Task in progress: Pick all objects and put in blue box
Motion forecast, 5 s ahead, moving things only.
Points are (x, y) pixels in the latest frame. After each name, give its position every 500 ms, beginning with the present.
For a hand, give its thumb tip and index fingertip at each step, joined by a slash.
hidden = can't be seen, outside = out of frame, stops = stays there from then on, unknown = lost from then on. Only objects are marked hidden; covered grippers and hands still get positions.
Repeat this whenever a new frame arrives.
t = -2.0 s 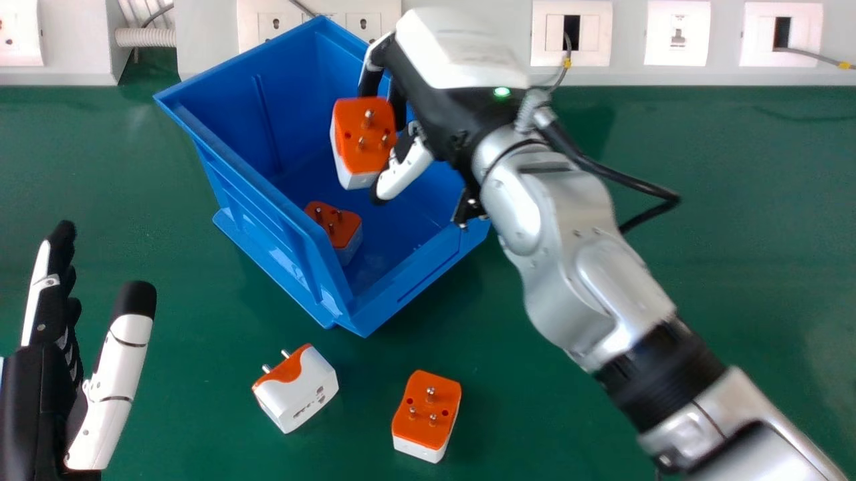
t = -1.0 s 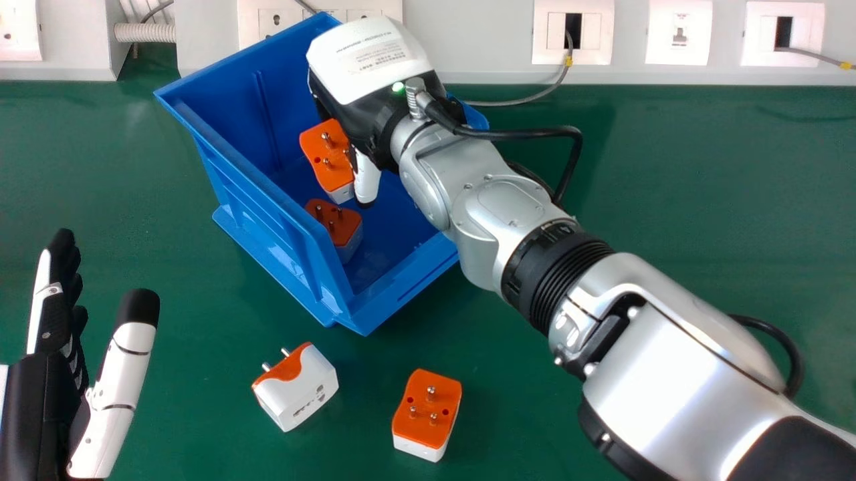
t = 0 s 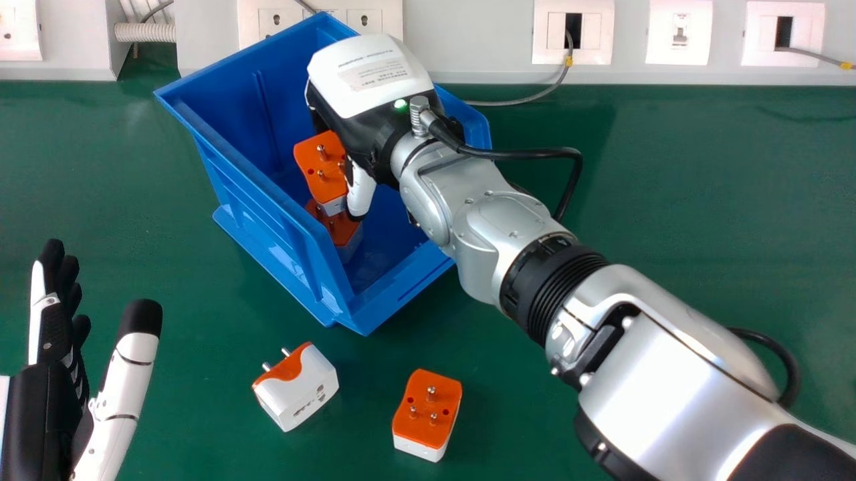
orange and white plug adapter: (325, 172) (339, 209) (350, 238) (348, 236) (346, 235) (345, 234) (346, 237) stops
orange and white plug adapter: (333, 230) (318, 216) (306, 204) (307, 204) (308, 204) (309, 205) (312, 208) (311, 212) stops
left robot hand: (144, 305)/(53, 243) (147, 304)/(55, 242) (149, 303)/(57, 241) (151, 299)/(59, 237) (152, 295)/(61, 233) (154, 293)/(64, 230) (156, 298)/(68, 234) (161, 304)/(73, 240) (163, 305)/(75, 242) (162, 305)/(76, 242) (165, 301)/(80, 235)
right robot hand: (354, 216)/(321, 131) (337, 216)/(314, 113) (326, 213)/(306, 92) (335, 203)/(301, 59) (344, 193)/(295, 26) (364, 200)/(309, 4) (425, 275)/(403, 24) (445, 391)/(467, 166) (456, 453)/(478, 268) (461, 480)/(455, 343) (439, 480)/(449, 343)

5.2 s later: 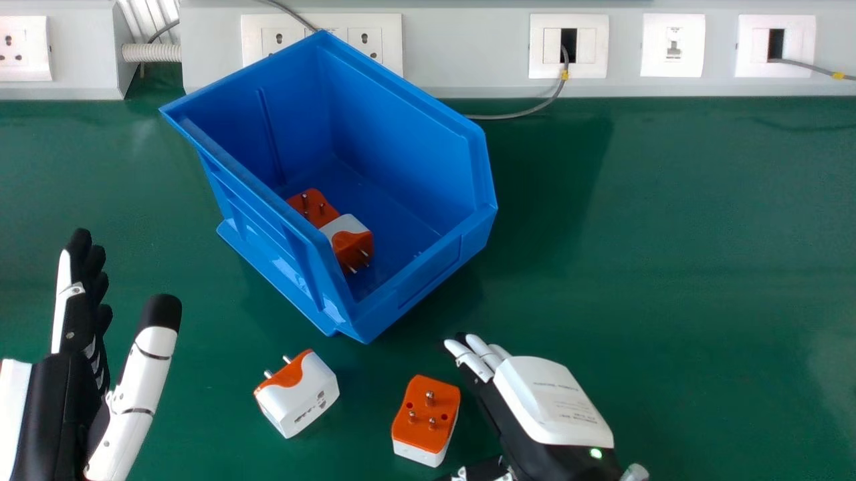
orange and white plug adapter: (425, 421) (424, 420) (422, 420) (421, 420) (419, 417) (417, 405) (416, 396) stops
left robot hand: (166, 299)/(82, 232) (164, 298)/(80, 232) (163, 297)/(79, 232) (161, 293)/(78, 230) (158, 289)/(75, 226) (156, 287)/(71, 225) (155, 285)/(70, 223) stops
right robot hand: (431, 480)/(447, 343) (414, 474)/(446, 332) (397, 468)/(445, 320) (395, 475)/(438, 330) (393, 475)/(430, 330) (386, 454)/(425, 311) (392, 451)/(421, 310) (402, 467)/(417, 324) (407, 470)/(416, 333) (407, 468)/(415, 339) (407, 472)/(414, 345)

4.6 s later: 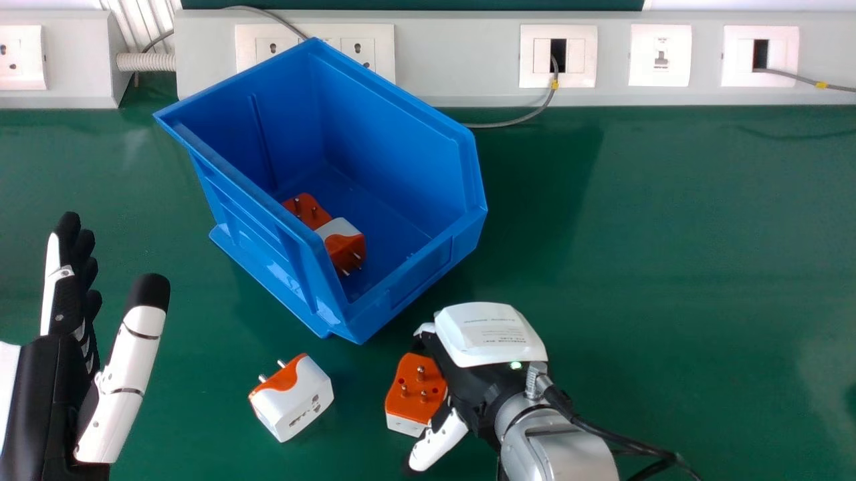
orange and white plug adapter: (416, 394) (415, 394) (413, 394) (411, 394) (408, 394) (405, 399) (402, 409) (399, 420) (399, 428) (402, 433) (413, 431)
right robot hand: (407, 468)/(415, 341) (407, 473)/(413, 346) (405, 473)/(411, 347) (403, 471)/(407, 347) (400, 469)/(402, 347) (395, 470)/(394, 355) (385, 474)/(379, 373) (374, 479)/(363, 392) (373, 480)/(358, 404) (377, 480)/(360, 412) (387, 480)/(370, 411)

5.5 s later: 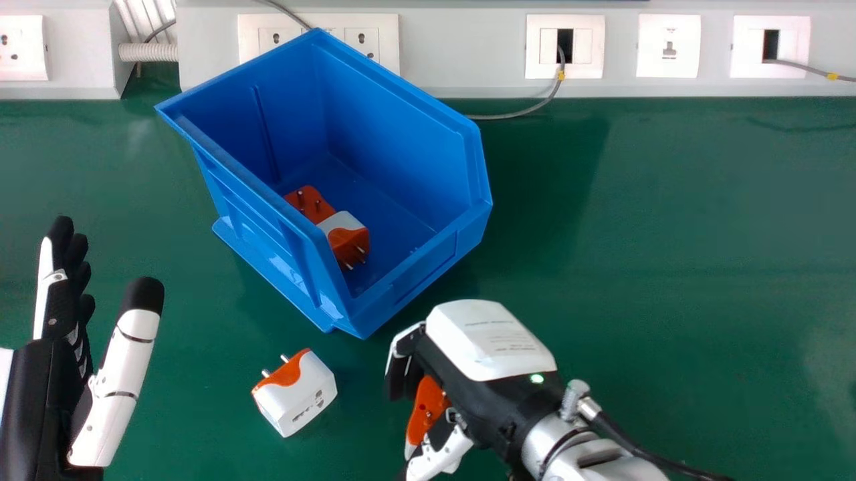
orange and white plug adapter: (342, 239) (340, 239) (340, 239) (340, 234) (340, 231) (340, 230) (340, 230) (340, 230) (339, 227) (338, 223) (337, 219)
orange and white plug adapter: (309, 212) (306, 212) (305, 212) (304, 206) (303, 203) (302, 202) (302, 202) (302, 202) (301, 200) (300, 196) (298, 192)
orange and white plug adapter: (436, 420) (465, 343) (445, 234) (378, 146) (355, 130) (350, 143) (339, 155) (335, 164) (339, 190) (343, 226) (346, 262)
right robot hand: (405, 480)/(393, 395) (417, 407)/(417, 311) (390, 302)/(390, 191) (329, 211)/(325, 107) (317, 188)/(309, 102) (320, 200)/(307, 124) (314, 212)/(295, 141) (314, 219)/(288, 150) (317, 217)/(282, 131) (317, 208)/(271, 96) (317, 198)/(259, 60)

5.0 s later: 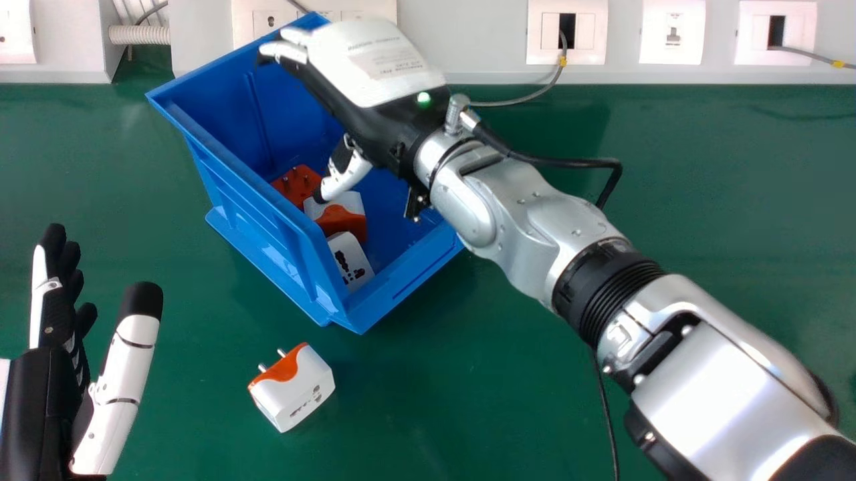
right robot hand: (317, 198)/(259, 60) (333, 191)/(272, 36) (399, 208)/(353, 32) (448, 356)/(410, 207) (467, 455)/(414, 337) (447, 480)/(360, 393) (415, 480)/(282, 410) (374, 480)/(202, 418) (329, 480)/(150, 401) (306, 480)/(157, 397) (305, 472)/(172, 387)

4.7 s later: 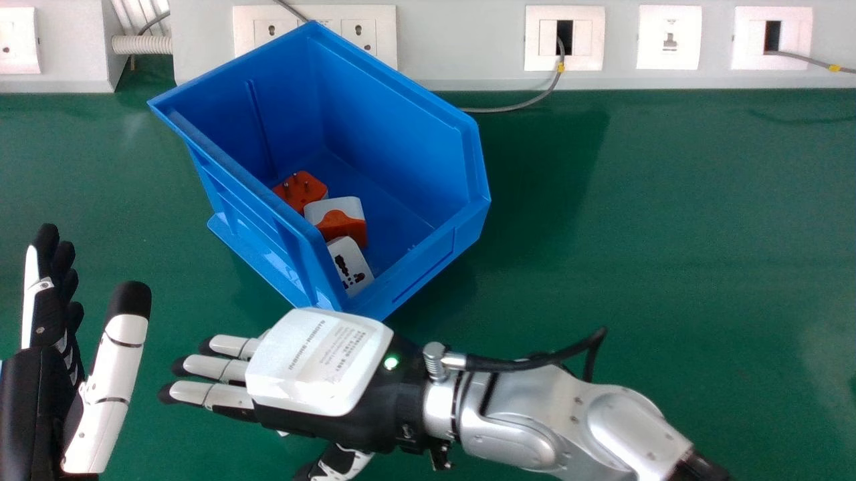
right robot hand: (297, 480)/(160, 395) (310, 466)/(179, 381) (304, 453)/(173, 366) (317, 456)/(185, 368) (316, 448)/(186, 359) (314, 441)/(182, 351) (313, 445)/(189, 362) (312, 445)/(201, 367) (314, 446)/(214, 376) (315, 445)/(238, 393) (317, 445)/(269, 401)

